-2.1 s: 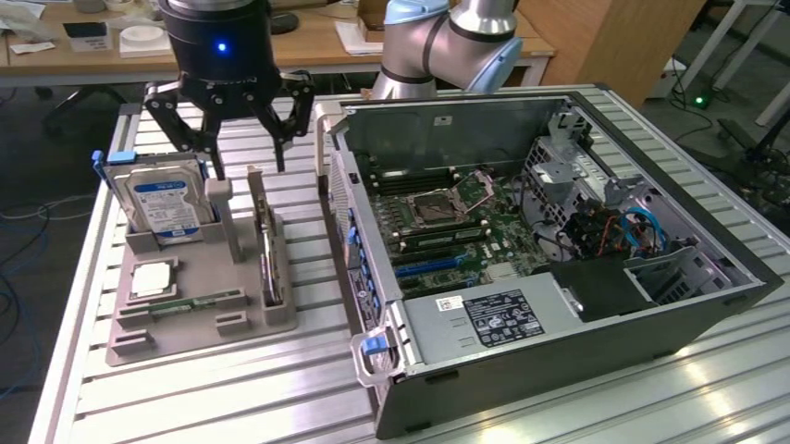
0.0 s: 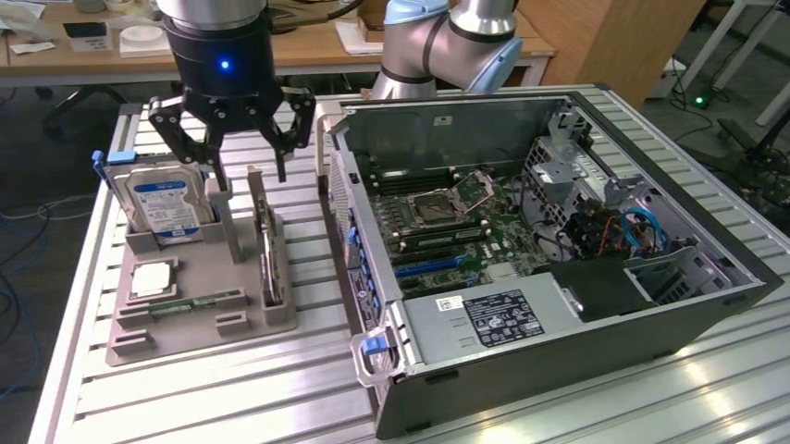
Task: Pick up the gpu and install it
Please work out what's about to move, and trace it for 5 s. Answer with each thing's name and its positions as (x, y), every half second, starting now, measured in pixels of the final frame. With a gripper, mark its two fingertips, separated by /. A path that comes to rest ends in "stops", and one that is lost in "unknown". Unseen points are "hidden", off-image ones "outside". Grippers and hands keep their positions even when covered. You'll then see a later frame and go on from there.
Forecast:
gripper: (279, 178)/(226, 186) (279, 181)/(227, 188) (280, 183)/(227, 191) (280, 185)/(228, 193) (280, 187)/(228, 195) (281, 190)/(229, 197) (281, 191)/(229, 199) stops

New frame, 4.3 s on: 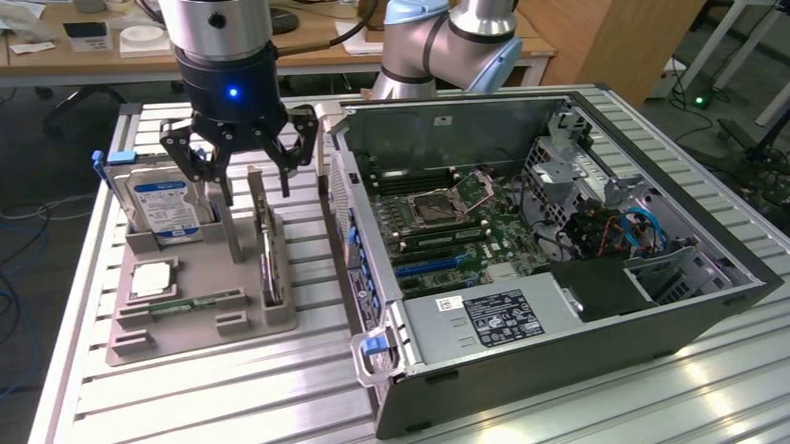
gripper: (283, 193)/(232, 201) (283, 195)/(232, 202) (283, 197)/(233, 205) (284, 199)/(233, 207) (284, 201)/(234, 209) (284, 203)/(234, 211) (284, 205)/(235, 213) stops

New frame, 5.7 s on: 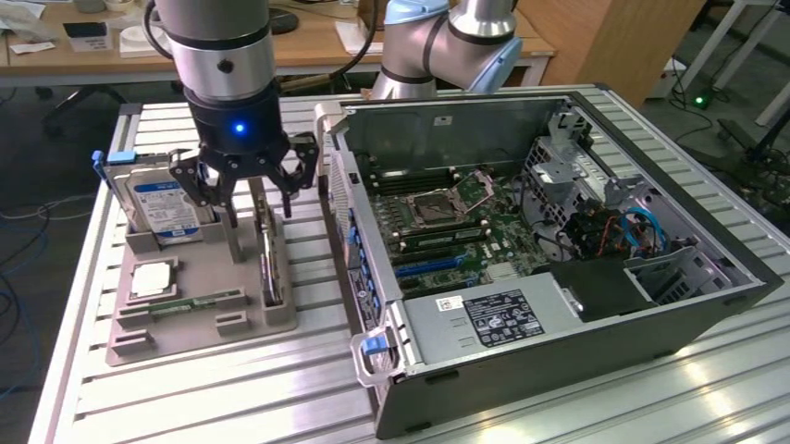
gripper: (285, 214)/(236, 222) (285, 215)/(236, 224) (285, 217)/(237, 225) (285, 219)/(237, 227) (285, 221)/(237, 229) (282, 223)/(234, 232) (282, 224)/(234, 233) stops

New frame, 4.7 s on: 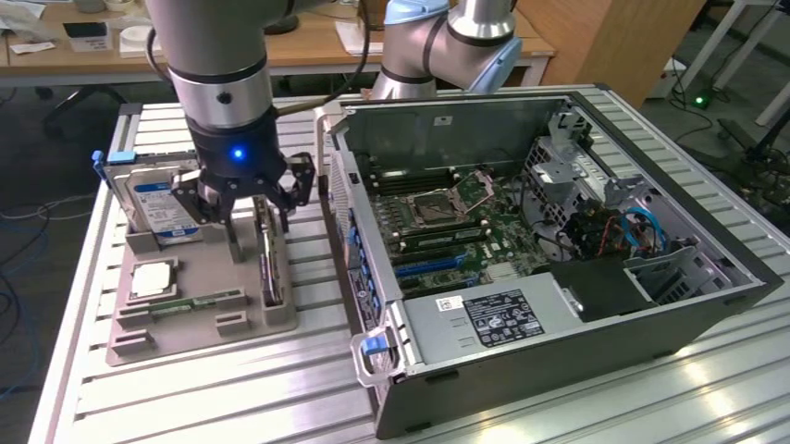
gripper: (283, 229)/(235, 238) (283, 231)/(236, 239) (283, 232)/(236, 241) (283, 234)/(237, 243) (284, 236)/(237, 245) (284, 240)/(238, 248) (284, 241)/(238, 249) stops

